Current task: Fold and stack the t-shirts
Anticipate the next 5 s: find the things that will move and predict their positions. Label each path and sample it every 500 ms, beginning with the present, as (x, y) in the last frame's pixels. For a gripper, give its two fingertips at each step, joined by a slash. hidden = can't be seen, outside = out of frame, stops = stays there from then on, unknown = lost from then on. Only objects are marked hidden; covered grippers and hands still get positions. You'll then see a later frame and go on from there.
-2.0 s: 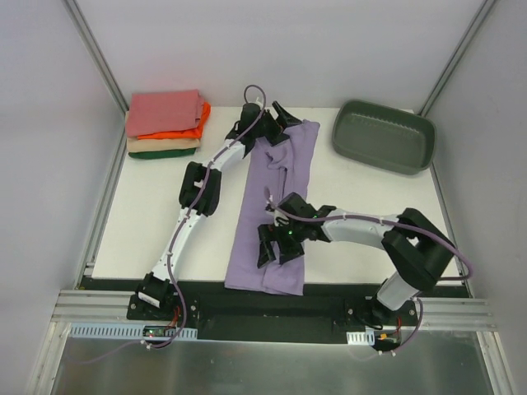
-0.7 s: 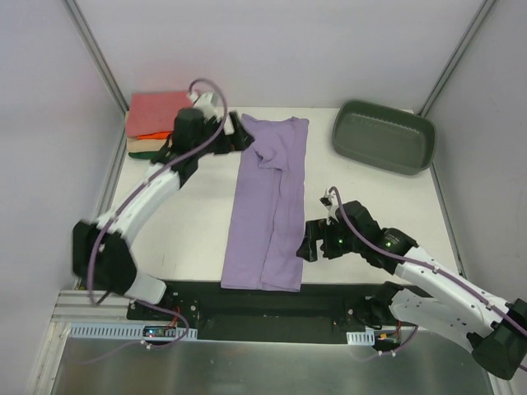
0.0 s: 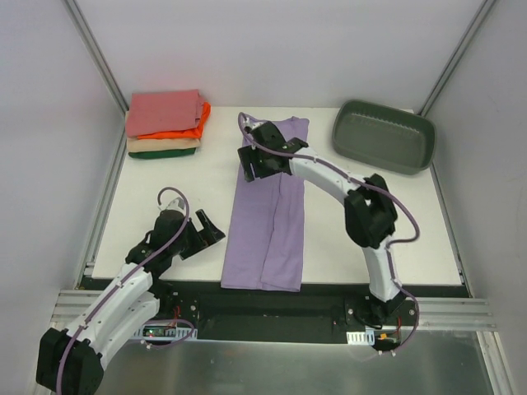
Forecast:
robot's left gripper: (203, 245)/(223, 234) (200, 250)/(222, 239) (199, 250)/(221, 239) (199, 250)/(221, 240) (198, 250)/(221, 240) (213, 214)/(234, 204) (251, 168)/(270, 160) (263, 159)/(272, 156) (264, 163)/(269, 161) (267, 164)/(267, 164) (265, 165)/(265, 165)
robot's right gripper: (248, 178)/(266, 172) (256, 171)/(269, 167) (258, 167)/(268, 163) (266, 167)/(269, 166) (270, 165)/(270, 165) (276, 181)/(292, 175) (272, 260)/(289, 250) (272, 267)/(288, 258) stops

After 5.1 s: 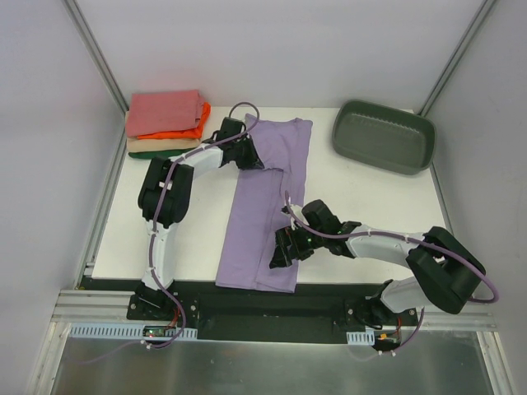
purple t-shirt: (267, 206) (268, 206) (268, 207) (270, 202) (272, 193) (274, 188) (274, 188) (274, 188) (274, 188) (274, 194) (276, 194)
robot's left gripper: (265, 166)/(265, 166) (261, 175)/(262, 175) (242, 171)/(264, 164) (245, 199)/(265, 191) (252, 181)/(271, 171) (240, 200)/(261, 193) (224, 258)/(244, 250) (230, 258)/(246, 252) (236, 257)/(240, 255) (238, 259)/(238, 259) (236, 273)/(236, 273)
robot's right gripper: (270, 266)/(286, 258) (270, 266)/(287, 258) (278, 257)/(297, 248) (275, 244)/(296, 240) (280, 225)/(300, 223) (287, 234)/(308, 224) (299, 257)/(321, 257) (296, 261)/(316, 263) (301, 263)/(308, 263) (306, 267)/(306, 267) (302, 296)/(302, 296)

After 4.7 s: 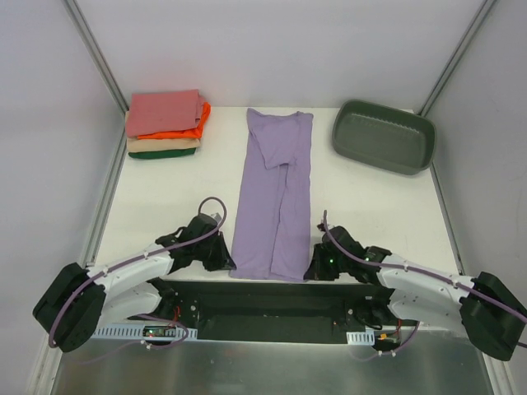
purple t-shirt: (274, 197) (277, 192) (280, 187) (281, 183) (281, 180) (281, 178) (281, 178) (281, 178) (283, 175) (284, 172) (284, 171)
robot's left gripper: (236, 266)/(236, 266) (236, 272)/(236, 272) (247, 226)/(247, 226) (248, 188)/(248, 188) (254, 175)/(254, 175) (251, 176)/(251, 176) (238, 179)/(258, 170) (232, 210)/(255, 203) (232, 230)/(255, 223) stops
robot's right gripper: (305, 278)/(305, 278) (304, 292)/(304, 292) (313, 242)/(313, 242) (319, 207)/(319, 207) (319, 189)/(319, 189) (315, 187)/(315, 187) (306, 185)/(325, 185) (283, 203)/(305, 199) (269, 192)/(292, 189) (277, 151)/(299, 148) (278, 207)/(300, 200)

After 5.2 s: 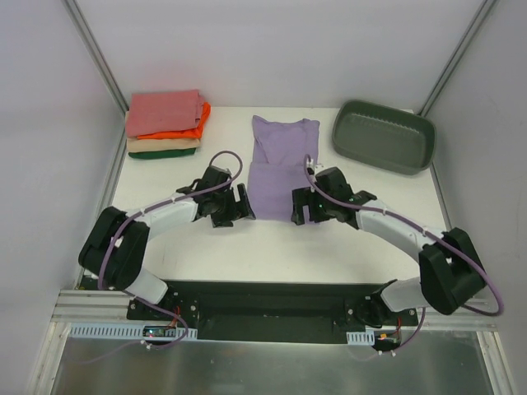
purple t-shirt: (284, 171) (284, 171) (284, 171) (284, 171) (281, 184) (272, 218) (262, 239) (260, 241) (270, 235) (279, 231) (283, 231)
robot's left gripper: (235, 223)/(255, 217) (250, 216)/(251, 216) (251, 216)/(251, 216) (251, 216)/(251, 216) (249, 217)/(249, 217) (217, 234)/(217, 234) (191, 241)/(191, 241) (207, 221)/(207, 221) (240, 193)/(240, 193) (266, 184)/(266, 184) (280, 188)/(285, 187)
robot's right gripper: (293, 219)/(316, 214) (306, 234)/(331, 232) (308, 233)/(326, 230) (310, 227)/(319, 224) (312, 225)/(313, 225) (277, 281)/(277, 281) (245, 304)/(245, 304) (263, 284)/(263, 284) (299, 257)/(299, 256) (317, 251)/(317, 251) (325, 250)/(329, 251)

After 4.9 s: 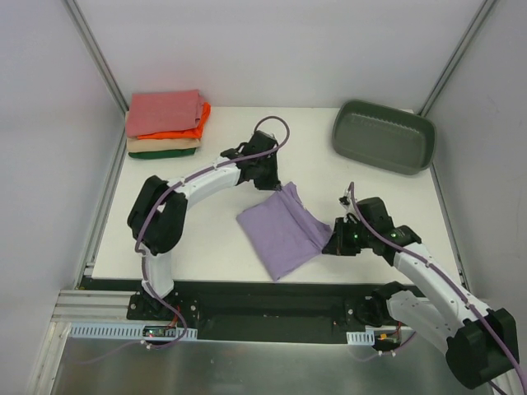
purple t-shirt: (283, 231) (283, 230) (284, 227) (283, 225) (275, 224) (273, 224) (273, 224) (274, 223) (275, 223) (255, 210) (233, 170)
robot's left gripper: (280, 187)/(280, 187) (271, 185)/(295, 183) (255, 208)/(279, 207) (248, 232)/(272, 227) (250, 249)/(273, 241) (229, 232)/(254, 226) (221, 219)/(246, 214) (235, 220)/(249, 217) (248, 217)/(248, 217) (230, 201)/(230, 201) (217, 150)/(217, 150)
robot's right gripper: (324, 252)/(324, 252) (320, 247)/(343, 249) (303, 243)/(321, 246) (303, 228)/(326, 233) (286, 200)/(307, 203) (319, 191)/(345, 191) (336, 223)/(363, 226) (335, 223)/(362, 226) (335, 225)/(361, 227) stops

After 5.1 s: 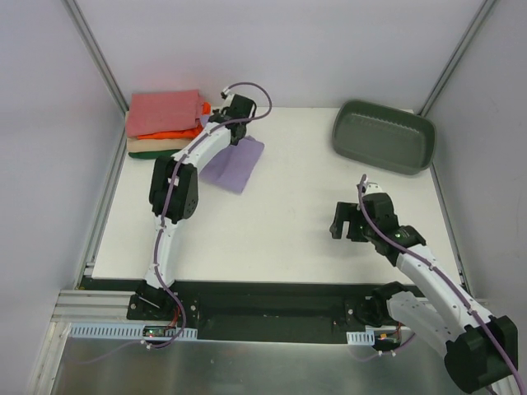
purple t-shirt: (228, 157) (213, 129) (198, 118) (184, 110) (173, 103) (170, 101) (168, 103) stops
robot's left gripper: (210, 136)/(211, 136) (203, 101)/(203, 101) (189, 77)/(190, 77) (166, 79)/(166, 79) (152, 80)/(153, 80) (148, 84)/(148, 84) (143, 86)/(144, 86) (126, 79)/(150, 87) (141, 82)/(168, 88) (165, 109)/(189, 116) (165, 98)/(192, 103)
robot's right gripper: (332, 229)/(358, 230) (334, 232)/(360, 233) (336, 231)/(363, 232) (340, 230)/(367, 232) (343, 231)/(371, 233) (347, 226)/(376, 228) (346, 224)/(375, 225) (347, 224)/(376, 226) (348, 221)/(377, 223) (349, 223)/(378, 225) (354, 220)/(384, 223)

